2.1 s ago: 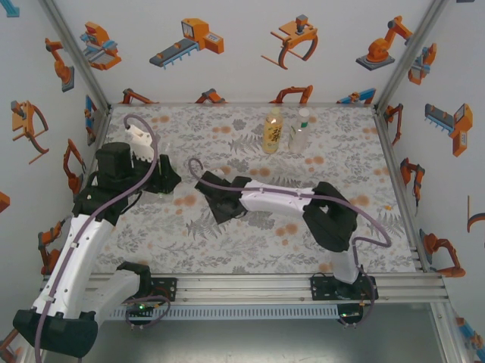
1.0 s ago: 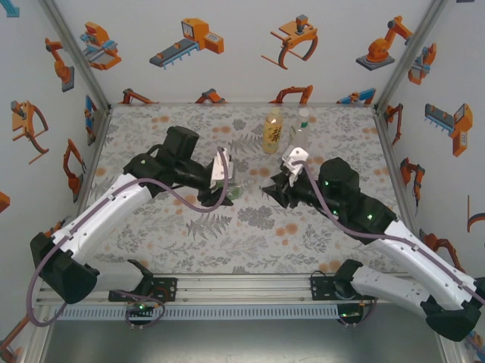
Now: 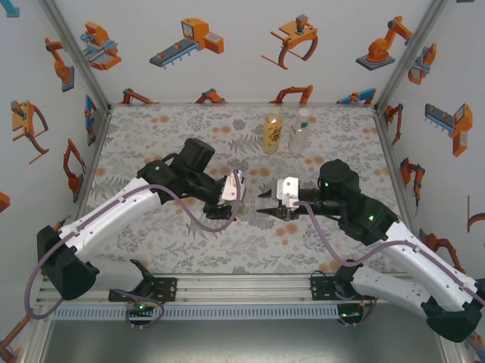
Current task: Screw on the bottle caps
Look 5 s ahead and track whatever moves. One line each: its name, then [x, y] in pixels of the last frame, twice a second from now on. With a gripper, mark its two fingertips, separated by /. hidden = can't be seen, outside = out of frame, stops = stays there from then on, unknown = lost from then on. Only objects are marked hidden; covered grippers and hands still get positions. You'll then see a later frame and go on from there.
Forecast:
clear bottle with green liquid: [240, 206] [238, 207] [236, 208] [232, 209] [224, 210] [221, 198] [217, 186] [221, 186] [224, 193] [225, 197] [226, 197]
small white bottle cap: [261, 203] [259, 204] [257, 205] [253, 206] [249, 207] hidden hidden hidden [246, 186] [249, 197] [250, 197]
robot's left gripper: [248, 202]/[244, 217] [248, 202]/[243, 219] [246, 204]/[242, 220] [244, 204]/[240, 221] [241, 204]/[236, 222] [239, 196]/[236, 214] [232, 174]/[236, 191] [234, 177]/[237, 193] [240, 188]/[239, 205] [241, 197]/[239, 214] [242, 197]/[239, 214]
robot's right gripper: [254, 208]/[255, 195] [253, 210]/[253, 197] [250, 212]/[250, 199] [248, 211]/[248, 198] [247, 213]/[246, 199] [242, 200]/[243, 187] [245, 162]/[250, 160] [252, 164]/[256, 167] [258, 170]/[272, 159] [251, 208]/[254, 185] [246, 208]/[247, 190]

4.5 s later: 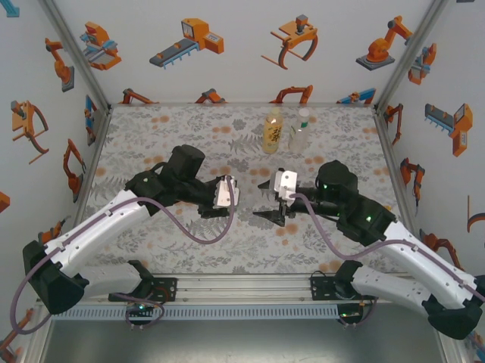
robot's left gripper: [241, 197]/[239, 214] [242, 197]/[239, 214] [243, 195]/[240, 212] [243, 194]/[241, 211] [242, 188]/[241, 204] [242, 186]/[242, 202] [244, 195]/[242, 212] stops
robot's right gripper: [251, 208]/[254, 185] [246, 208]/[247, 190] [245, 204]/[246, 191] [246, 198]/[249, 186] [254, 181]/[260, 179] [258, 180]/[262, 181] [258, 200]/[266, 180] [248, 209]/[249, 192] [248, 208]/[249, 192] stops

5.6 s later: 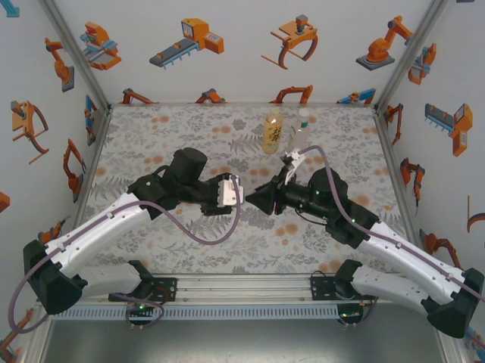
clear bottle with green liquid: [228, 197] [229, 195] [232, 194] [244, 186] [253, 168] [250, 156] [247, 144] [246, 139] stops
small white bottle cap: [249, 196] hidden hidden hidden hidden hidden hidden hidden hidden [246, 124] [246, 124]
robot's left gripper: [241, 191]/[241, 208] [240, 186]/[241, 203] [242, 180]/[243, 207] [243, 178]/[244, 207] [239, 173]/[242, 203] [237, 172]/[240, 203] [237, 172]/[241, 204] [238, 173]/[242, 205] stops
robot's right gripper: [249, 184]/[255, 179] [257, 177]/[262, 182] [258, 176]/[263, 181] [261, 163]/[270, 165] [254, 139]/[263, 139] [245, 120]/[254, 119] [243, 117]/[251, 116] [243, 117]/[252, 116] [239, 117]/[252, 115] [238, 118]/[258, 115] [256, 127]/[280, 123]

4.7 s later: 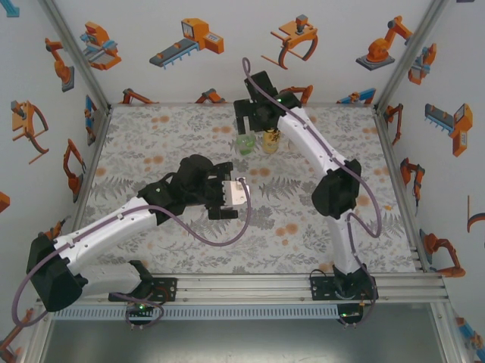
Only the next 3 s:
robot's left gripper: [239, 175]/[242, 207] [240, 172]/[245, 203] [218, 155]/[236, 179] [158, 162]/[185, 170] [139, 173]/[166, 174] [143, 173]/[167, 173] [142, 171]/[166, 171]
robot's right gripper: [242, 119]/[264, 116] [272, 137]/[299, 132] [323, 161]/[352, 160] [329, 169]/[357, 170] [330, 172]/[357, 175] stops

